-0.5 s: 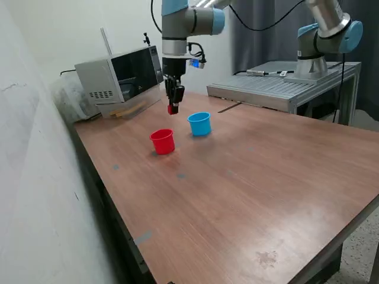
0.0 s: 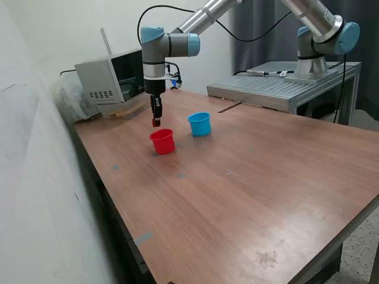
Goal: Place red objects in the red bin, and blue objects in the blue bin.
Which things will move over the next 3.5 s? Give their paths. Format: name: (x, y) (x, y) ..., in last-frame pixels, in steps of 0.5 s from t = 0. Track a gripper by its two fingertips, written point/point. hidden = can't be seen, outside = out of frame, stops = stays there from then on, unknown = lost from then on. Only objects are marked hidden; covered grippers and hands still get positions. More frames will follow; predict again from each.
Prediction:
gripper: (157, 125)/(157, 125) (157, 128)/(157, 128) (157, 123)/(159, 129) (167, 96)/(173, 103) (209, 34)/(223, 35) (247, 2)/outside (265, 3)/(284, 1) (279, 8)/(299, 8)

